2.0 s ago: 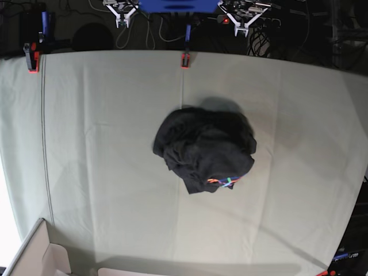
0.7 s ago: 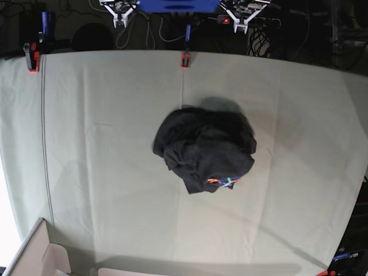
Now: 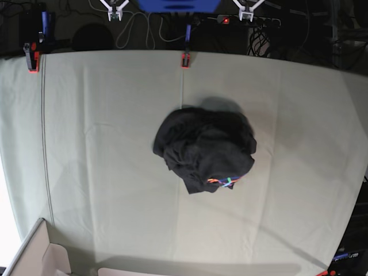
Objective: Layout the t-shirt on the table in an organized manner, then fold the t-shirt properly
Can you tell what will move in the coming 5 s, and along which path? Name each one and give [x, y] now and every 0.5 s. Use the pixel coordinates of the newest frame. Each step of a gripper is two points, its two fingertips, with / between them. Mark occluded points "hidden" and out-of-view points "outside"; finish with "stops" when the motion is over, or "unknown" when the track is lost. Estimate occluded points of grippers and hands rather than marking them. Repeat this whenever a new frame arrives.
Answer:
black t-shirt: [205, 147] [205, 147] [205, 147] [205, 147] [205, 147] [205, 147] [205, 147] [205, 147] [205, 147] [205, 147] [216, 154]
robot's left gripper: outside outside [267, 8]/[267, 8] [266, 15]/[266, 15] [291, 39]/[291, 39] [307, 77]/[307, 77] [316, 117]/[316, 117] [294, 131]/[273, 133] [247, 164]/[224, 163] [264, 155]/[242, 158] [243, 159]/[236, 160]
robot's right gripper: outside outside outside [103, 19]/[102, 19] [93, 43]/[92, 43] [91, 92]/[90, 92] [122, 103]/[111, 104] [138, 97]/[126, 99] stops

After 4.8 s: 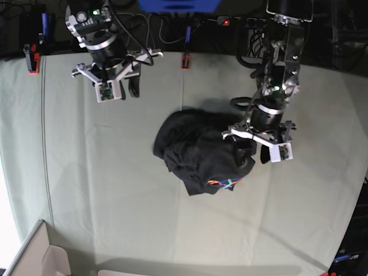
black t-shirt: [205, 147] [232, 164] [278, 175] [317, 173] [226, 154] [221, 153] [221, 153] [221, 153] [233, 147] [241, 141] [241, 140]
robot's left gripper: [261, 163]/[240, 166] [244, 190]/[242, 190] [363, 243]/[362, 245] [263, 254]/[261, 254] [172, 164]/[152, 159] [276, 183]/[256, 186] [304, 155]/[289, 163] [298, 166]/[287, 172] [364, 195]/[364, 196] outside outside
robot's right gripper: [136, 97]/[125, 99] [136, 98]/[125, 100] [135, 97]/[124, 99] [136, 97]/[125, 99] [135, 97]/[124, 99] [135, 98]/[124, 100] [136, 99]/[125, 100] [136, 99]/[125, 101] [135, 101]/[124, 103] [135, 113]/[124, 114] [174, 140]/[163, 144]

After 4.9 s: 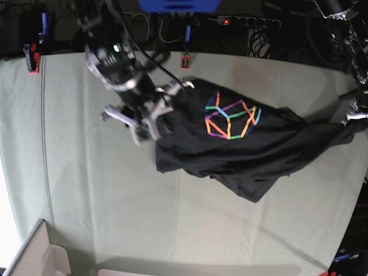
black t-shirt: [240, 140] [242, 139] [244, 138] [244, 137] [244, 137] [238, 142] [212, 156] [179, 173] [167, 159] [156, 149] [135, 141]
robot's left gripper: [367, 127]/[367, 128] outside outside outside outside outside [306, 192]/[306, 192] [287, 263]/[286, 263] outside outside [254, 241]/[254, 241]
robot's right gripper: [168, 133]/[157, 136] [209, 170]/[192, 180] [245, 153]/[232, 166] [244, 153]/[231, 166] [241, 148]/[228, 160] [237, 143]/[236, 144] [162, 190]/[161, 191] [110, 175]/[108, 175] [125, 150]/[123, 151] [109, 127]/[108, 127] [60, 148]/[59, 148]

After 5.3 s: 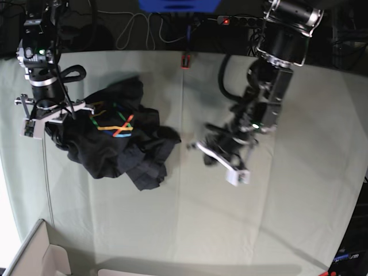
black t-shirt: [118, 135] [118, 135] [116, 135] [138, 149] [178, 152] [210, 145] [204, 137] [197, 120] [198, 121] stops
robot's left gripper: [207, 167]/[207, 167] [183, 142]/[167, 138] [178, 150]/[163, 147] [220, 206]/[218, 206] [355, 229]/[354, 230] outside [365, 109]/[364, 110] [349, 106]/[349, 107] [355, 150]/[354, 151] [359, 113]/[354, 124] [280, 198]/[270, 205]
robot's right gripper: [59, 145]/[58, 145] [60, 144]/[59, 144] [62, 139]/[61, 138] [52, 147]/[51, 147] [74, 170]/[73, 170] [95, 204]/[94, 204] [49, 155]/[48, 154] [71, 115]/[64, 113] [53, 121]/[40, 116] [54, 136]/[41, 131] [79, 153]/[64, 149]

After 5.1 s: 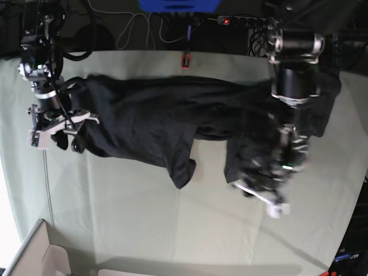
black t-shirt: [201, 120] [201, 120] [204, 118] [199, 117] [198, 116] [198, 116] [203, 127] [218, 130] [217, 136] [213, 135] [212, 135]
robot's left gripper: [259, 192]/[246, 195] [250, 177]/[238, 176] [292, 175]/[291, 175] [319, 154]/[318, 155] [326, 137]/[325, 137] [326, 138]/[325, 138] [335, 156]/[334, 156] [346, 205]/[345, 206] [312, 260]/[311, 260] [300, 236]/[286, 241] [319, 161]/[306, 169]
robot's right gripper: [79, 154]/[65, 151] [78, 149]/[64, 146] [95, 158]/[81, 156] [173, 178]/[154, 181] [177, 185]/[157, 187] [193, 172]/[175, 176] [143, 204]/[142, 205] [56, 185]/[55, 185] [70, 97]/[69, 97] [93, 79]/[92, 78] [87, 87]/[75, 84]

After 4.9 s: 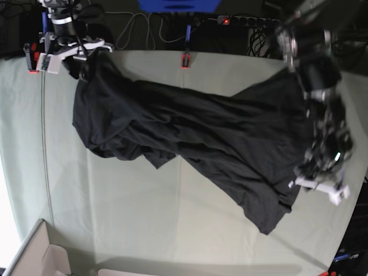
black t-shirt: [212, 135] [212, 135] [212, 135] [212, 135] [212, 135] [213, 135] [208, 139] [203, 144] [198, 148] stops
robot's left gripper: [316, 180]/[303, 188] [321, 90]/[311, 98] [311, 90]/[300, 98] [301, 96]/[298, 97] [308, 92]/[307, 92] [311, 90]/[311, 90] [331, 92]/[331, 92] stops
robot's right gripper: [89, 83]/[79, 80] [83, 115]/[70, 113] [90, 144]/[73, 141] [121, 159]/[102, 162] [132, 164]/[114, 171] [120, 166]/[118, 167] [87, 257]/[85, 258] [78, 262]/[75, 262] [69, 226]/[46, 226] [105, 111]/[82, 115] [93, 96]/[71, 96]

